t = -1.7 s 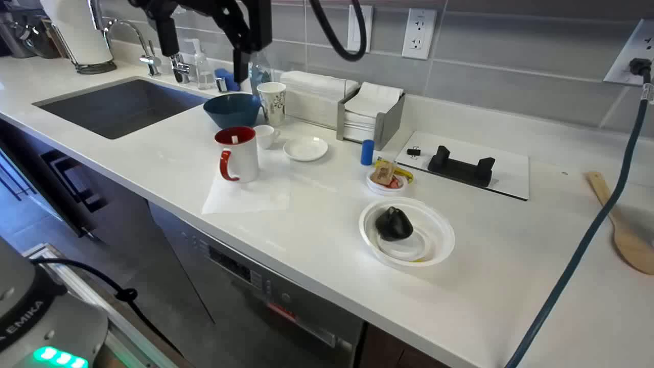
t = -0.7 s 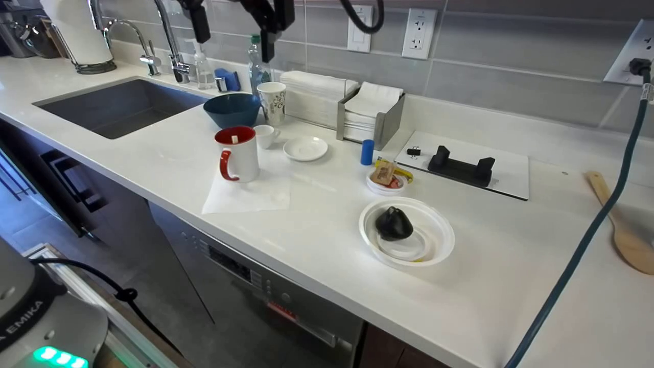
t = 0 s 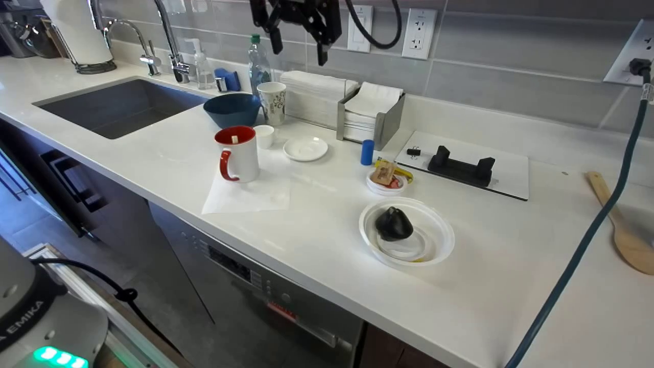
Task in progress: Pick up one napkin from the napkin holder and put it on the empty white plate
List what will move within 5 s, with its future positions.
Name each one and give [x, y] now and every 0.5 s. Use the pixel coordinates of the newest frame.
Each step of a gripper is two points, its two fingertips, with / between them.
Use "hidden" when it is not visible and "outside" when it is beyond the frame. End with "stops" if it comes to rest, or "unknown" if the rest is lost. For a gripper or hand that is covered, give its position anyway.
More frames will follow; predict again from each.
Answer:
gripper: [321, 63]/[281, 53] [346, 71]/[313, 60] [363, 79]/[334, 68] [373, 89]/[345, 79] [374, 88]/[345, 78] [372, 91]/[344, 82] [379, 98]/[352, 89] [378, 103]/[360, 98] [378, 106]/[360, 102] stops

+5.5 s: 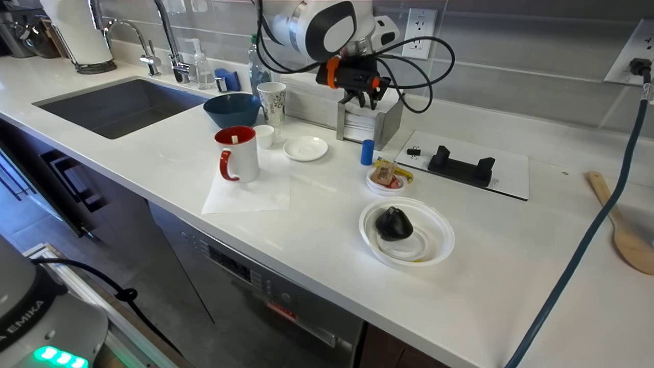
gripper: [374, 107]/[363, 105] [372, 107]/[365, 105] [371, 106]/[366, 105] [371, 101]/[370, 101] [372, 100]/[369, 100] [376, 104]/[364, 102] [373, 106]/[366, 105] [372, 105]/[368, 104] [371, 102]/[369, 102] [371, 97]/[370, 97] [373, 88]/[373, 88]

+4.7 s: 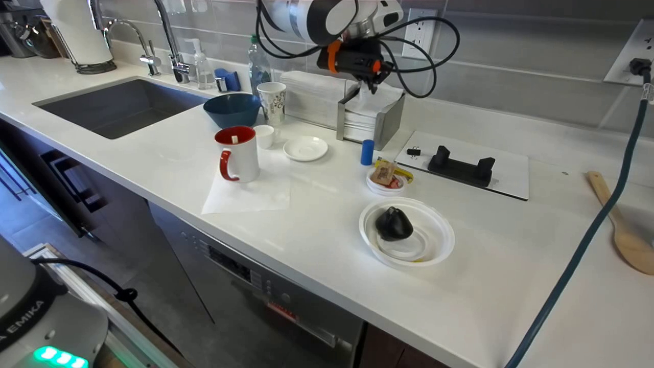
white paper napkin: [373, 97] [367, 97] [343, 110] [323, 119] [307, 112] [297, 100] [307, 125] [311, 137] [315, 144] stops
gripper: [374, 91]/[373, 91] [366, 91]/[365, 91] [338, 98]/[337, 98] [323, 95]/[322, 94] [303, 82]/[303, 82] [300, 75]/[300, 75] [310, 112]/[310, 112] [317, 138]/[317, 138] [315, 139]/[314, 138] [316, 144]/[302, 133] [325, 120]/[299, 104]

